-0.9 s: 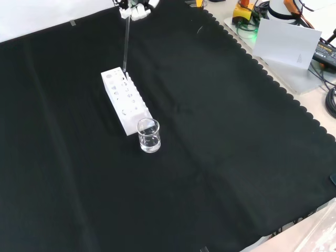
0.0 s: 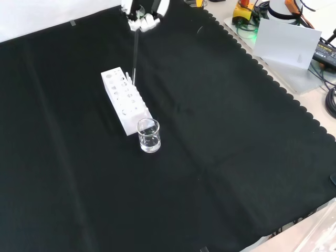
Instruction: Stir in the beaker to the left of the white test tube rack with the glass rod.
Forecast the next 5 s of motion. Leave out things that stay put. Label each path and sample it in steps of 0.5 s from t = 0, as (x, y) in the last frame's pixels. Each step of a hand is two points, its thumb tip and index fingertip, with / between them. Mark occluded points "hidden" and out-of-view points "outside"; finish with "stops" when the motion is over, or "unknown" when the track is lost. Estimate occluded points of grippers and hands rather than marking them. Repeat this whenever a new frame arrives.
glass stirring rod: (136, 50) (150, 64) (154, 76) (153, 87) (151, 93) (149, 100) (148, 108) (146, 109) (150, 105) (157, 107) (159, 110)
five-fingered robot hand: (140, 28)/(135, 27) (156, 41)/(151, 41) (161, 52)/(156, 53) (160, 64)/(155, 64) (157, 71)/(152, 72) (155, 79)/(149, 80) (153, 88)/(148, 90) (151, 90)/(146, 91) (155, 84)/(150, 86) (164, 87)/(159, 89) (167, 90)/(162, 92)

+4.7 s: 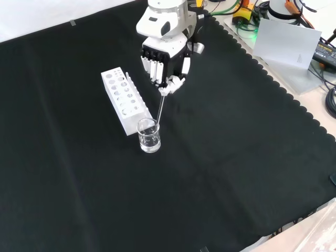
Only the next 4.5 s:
glass stirring rod: (160, 111) (159, 110) (157, 109) (156, 110) (153, 116) (153, 117) (154, 116) (155, 114) (151, 116) (150, 114)
five-fingered robot hand: (169, 91)/(163, 92) (166, 90)/(161, 92) (164, 89)/(159, 91) (162, 90)/(157, 92) (159, 97)/(154, 98) (159, 98)/(154, 100) (160, 96)/(155, 98) (162, 95)/(156, 96) (158, 97)/(152, 98) (157, 94)/(151, 96)

